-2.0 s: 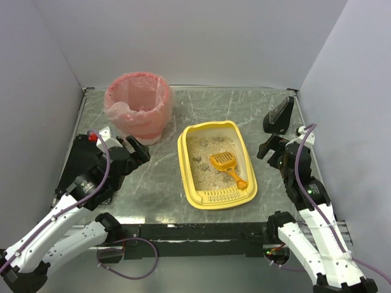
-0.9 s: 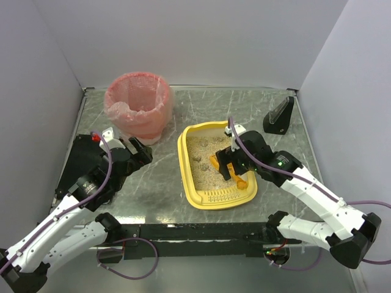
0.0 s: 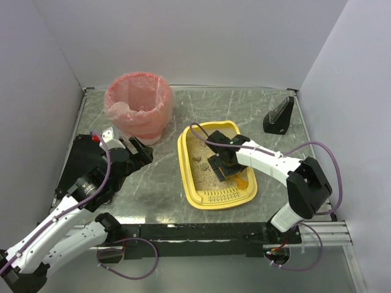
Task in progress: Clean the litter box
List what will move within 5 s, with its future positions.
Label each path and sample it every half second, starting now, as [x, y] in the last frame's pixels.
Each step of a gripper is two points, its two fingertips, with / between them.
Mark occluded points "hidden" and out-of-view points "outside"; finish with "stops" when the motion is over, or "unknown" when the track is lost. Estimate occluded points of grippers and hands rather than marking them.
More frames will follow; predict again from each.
orange litter scoop: [227, 167] [227, 167] [222, 165] [223, 156] [222, 141] [222, 139] [223, 143] [212, 132] [207, 139] [205, 141] [209, 142]
robot's left gripper: [132, 157]/[151, 148] [132, 157]/[150, 148] [141, 154]/[160, 147] [161, 150]/[178, 148] [191, 141]/[202, 139] [213, 136]/[217, 136] [217, 134]/[217, 134] [199, 134]/[200, 133] [192, 143]/[192, 143] [191, 146]/[191, 146] [192, 148]/[194, 146]
robot's right gripper: [225, 180]/[240, 171] [230, 179]/[237, 176] [227, 176]/[231, 174] [224, 171]/[228, 171] [221, 157]/[221, 159] [224, 155]/[222, 157] [224, 159]/[221, 163] [227, 157]/[241, 157] [229, 165]/[248, 156] [216, 169]/[230, 157] [216, 163]/[221, 159]

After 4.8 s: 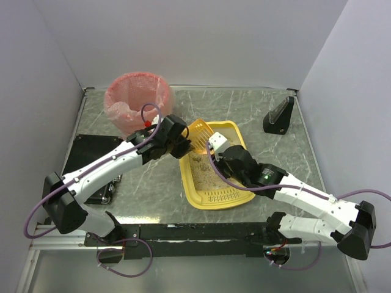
orange litter scoop: [205, 143] [216, 142] [214, 153] [211, 160] [203, 151] [200, 143] [201, 141] [206, 140] [224, 152] [227, 162] [218, 161]
robot's left gripper: [192, 147]/[192, 147] [188, 154]/[205, 141] [187, 152]/[205, 147] [198, 160]/[199, 160] [189, 151]/[189, 151] [187, 144]/[187, 144] [188, 143]/[188, 143] [190, 145]/[190, 144] [171, 149]/[184, 141] [175, 154]/[193, 149] [179, 159]/[196, 154]
robot's right gripper: [216, 164]/[221, 159] [223, 165]/[229, 161] [227, 181]/[231, 176] [228, 186]/[231, 180] [230, 162]/[250, 157] [221, 149]/[231, 153] [223, 145]/[227, 149] [228, 144]/[229, 145] [245, 148]/[247, 149] [241, 161]/[244, 163] [229, 157]/[231, 159]

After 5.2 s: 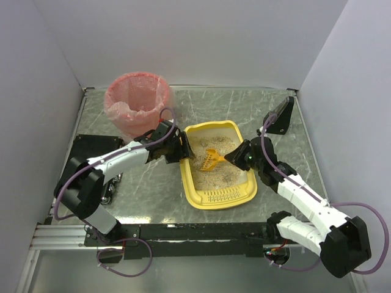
orange litter scoop: [214, 159] [213, 159] [211, 159] [212, 159] [212, 157] [207, 154] [211, 155] [216, 153] [215, 147] [212, 143] [211, 142]
yellow litter box: [217, 165] [217, 165] [218, 165] [218, 165] [218, 166] [216, 163] [216, 165] [215, 168] [212, 169] [209, 170] [209, 171]
grey litter clumps: [199, 161] [198, 159] [199, 157] [200, 157] [202, 155] [198, 152] [202, 153] [206, 150] [205, 144] [200, 141] [201, 141]
robot's left gripper: [181, 160]/[194, 157] [182, 159]/[194, 156] [182, 159]/[194, 156] [184, 159]/[196, 156] [182, 157]/[194, 155] [181, 158]/[193, 155] [181, 160]/[193, 156] [180, 161]/[192, 158] [175, 162]/[187, 159] stops
robot's right gripper: [225, 157]/[228, 159] [227, 160]/[229, 162] [224, 160]/[226, 162] [229, 162]/[231, 164] [226, 160]/[228, 162] [219, 155]/[221, 157] [226, 158]/[228, 160] [234, 160]/[235, 161] [236, 157]/[236, 159] [235, 152]/[235, 154] [236, 149]/[235, 151]

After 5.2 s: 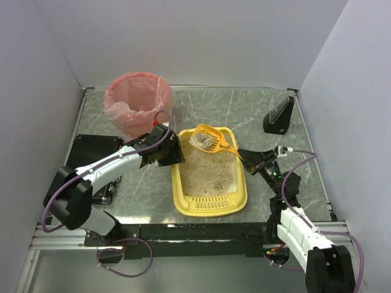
orange litter scoop: [212, 141] [210, 145] [210, 150] [211, 155] [208, 157] [206, 161] [207, 159] [196, 137] [173, 100] [153, 84] [158, 90]
grey litter clumps: [202, 141] [202, 148] [203, 153] [203, 159] [202, 161] [200, 164] [200, 162] [188, 140] [166, 103] [147, 89] [153, 103]
robot's left gripper: [173, 163]/[185, 160] [169, 166]/[180, 163] [169, 166]/[180, 164] [167, 165]/[184, 161] [166, 152]/[184, 147] [146, 143]/[165, 136] [142, 146]/[160, 138] [142, 147]/[160, 138] [132, 156]/[150, 146] [128, 161]/[144, 149] [129, 163]/[145, 150]
robot's right gripper: [238, 149]/[237, 151] [236, 151]/[236, 153] [230, 158]/[229, 159] [234, 159]/[234, 160] [234, 160]/[235, 161] [229, 161]/[230, 162] [231, 157]/[231, 158] [229, 143]/[229, 145] [201, 97]/[201, 99] [170, 75]/[172, 76] [162, 88]/[165, 86]

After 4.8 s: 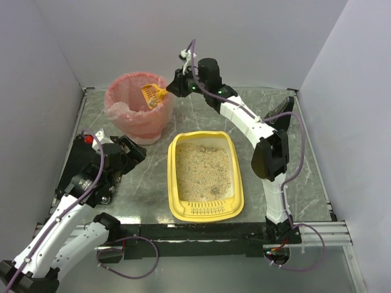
orange litter scoop: [156, 96] [161, 78] [192, 111] [220, 157] hidden hidden hidden hidden [213, 166] [210, 173] [198, 175]
robot's left gripper: [128, 162]/[144, 149] [134, 161]/[150, 149] [152, 158]/[168, 151] [162, 159]/[178, 154] [161, 160]/[178, 155] [161, 162]/[179, 156] [162, 162]/[179, 157] [162, 162]/[179, 157] [162, 162]/[179, 156] [162, 162]/[179, 157] [163, 167]/[181, 162]
robot's right gripper: [166, 89]/[169, 87] [173, 74]/[176, 72] [227, 114]/[231, 113] [221, 150]/[225, 149] [213, 144]/[217, 142] [209, 149]/[212, 147] [198, 151]/[200, 148] [197, 149]/[200, 146] [211, 155]/[215, 153] [214, 161]/[218, 161] [207, 164]/[210, 166]

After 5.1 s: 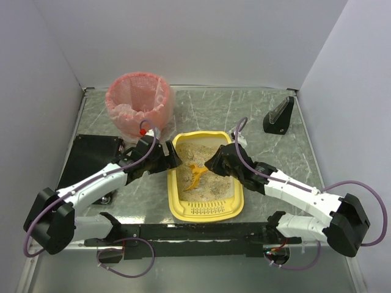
orange litter scoop: [195, 175] [189, 175] [191, 176] [194, 171] [199, 165] [208, 159] [211, 157] [211, 156] [211, 159] [216, 155] [211, 145]
robot's left gripper: [163, 167]/[181, 162] [166, 170]/[183, 166] [165, 169]/[183, 163] [164, 167]/[182, 160] [162, 158]/[179, 149] [161, 156]/[178, 147] [161, 157]/[178, 148] [160, 158]/[177, 149] [160, 159]/[177, 150] [156, 159]/[172, 149] [137, 159]/[154, 147]
robot's right gripper: [206, 164]/[209, 165] [200, 163]/[203, 164] [206, 166]/[208, 167] [211, 162]/[213, 164] [217, 159]/[218, 160] [237, 151]/[238, 153] [234, 155]/[234, 157] [239, 152]/[238, 154] [239, 154]/[238, 156] [241, 151]/[242, 152] [236, 135]/[236, 137]

